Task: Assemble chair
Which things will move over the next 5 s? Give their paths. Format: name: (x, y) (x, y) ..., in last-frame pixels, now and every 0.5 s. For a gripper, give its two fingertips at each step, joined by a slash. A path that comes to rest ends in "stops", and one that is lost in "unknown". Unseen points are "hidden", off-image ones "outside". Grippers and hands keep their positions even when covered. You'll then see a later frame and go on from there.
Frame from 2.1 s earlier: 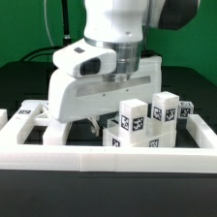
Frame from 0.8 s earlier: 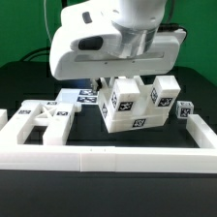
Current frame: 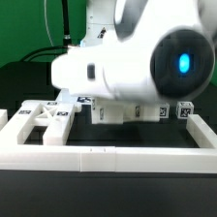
white chair seat with legs: (124, 99) (113, 101) stops
gripper: (95, 78)/(108, 78) (84, 82)/(111, 82) (78, 80)/(112, 80) (78, 80)/(112, 79) (70, 85)/(107, 85) (65, 88)/(103, 88) (58, 92)/(97, 94) (32, 104)/(72, 104) (34, 110)/(73, 110) (32, 125)/(72, 125) (38, 136)/(77, 137)

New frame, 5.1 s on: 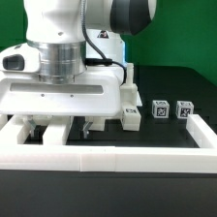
white chair backrest: (41, 122) (41, 122) (39, 120) (37, 84) (45, 67) (63, 62) (85, 55) (102, 52) (109, 53) (112, 54) (115, 55)
gripper: (39, 137)/(78, 138) (42, 138)/(74, 138) (48, 135)/(65, 135) (48, 95)/(65, 95) (55, 77)/(73, 76) (65, 56)/(82, 55) (113, 54)/(130, 53) (115, 56)/(132, 56) (121, 59)/(137, 59) (127, 61)/(142, 61) (126, 62)/(141, 62)

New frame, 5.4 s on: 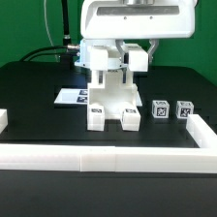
white chair backrest: (117, 57) (114, 56) (114, 57) (115, 57) (116, 57) (116, 56) (114, 56) stops
gripper: (129, 63)/(144, 63) (128, 63)/(143, 62) (124, 62)/(140, 62) (126, 64)/(142, 63) (126, 63)/(141, 63) (127, 63)/(143, 62) (124, 62)/(140, 62) stops

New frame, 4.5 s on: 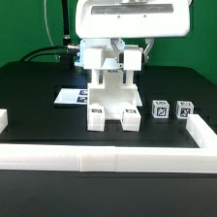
white chair seat with legs: (113, 101) (113, 101) (113, 102) (113, 102) (113, 102) (113, 102) (112, 102) (108, 101) (104, 100) (102, 101) (101, 98)
white chair backrest: (113, 56) (113, 56) (113, 56) (113, 56) (113, 57) (112, 57) (112, 57) (108, 64) (104, 73) (102, 77) (101, 74)
gripper: (125, 63)/(140, 62) (124, 63)/(140, 62) (124, 63)/(140, 62) (125, 63)/(140, 62) (125, 63)/(140, 62) (124, 62)/(139, 62) (124, 63)/(139, 63) (121, 70)/(135, 70) (116, 80)/(130, 80) (114, 85)/(128, 85) (108, 87)/(132, 87)

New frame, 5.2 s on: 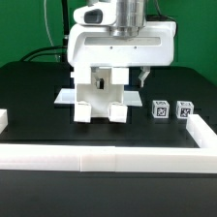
white chair seat with legs: (100, 96) (100, 99) (99, 101) (99, 101) (99, 101) (99, 101) (99, 101) (99, 101) (99, 102) (98, 106) (98, 111)
white chair backrest: (101, 74) (100, 76) (100, 78) (100, 78) (100, 78) (100, 78) (100, 78) (100, 78) (99, 78) (99, 82) (99, 85)
gripper: (103, 89)/(135, 88) (102, 90)/(135, 89) (103, 98)/(136, 98) (106, 87)/(140, 86) (110, 66)/(144, 65) (110, 61)/(144, 60) (107, 64)/(139, 62) (104, 67)/(135, 66) (101, 73)/(132, 72) (102, 77)/(134, 76) (101, 81)/(134, 80)

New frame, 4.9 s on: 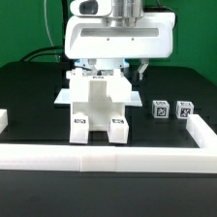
white chair seat with legs: (98, 110) (98, 114) (97, 118) (98, 121) (101, 122) (103, 117) (102, 110) (102, 106) stops
white chair backrest: (99, 85) (98, 88) (98, 91) (98, 93) (101, 94) (104, 91) (103, 88) stops
gripper: (101, 81)/(134, 80) (101, 82)/(134, 81) (99, 86)/(134, 85) (100, 88)/(136, 88) (102, 89)/(138, 89) (113, 75)/(149, 75) (126, 63)/(161, 63) (102, 61)/(138, 61) (97, 61)/(134, 61) (84, 59)/(123, 59) (75, 58)/(117, 59)

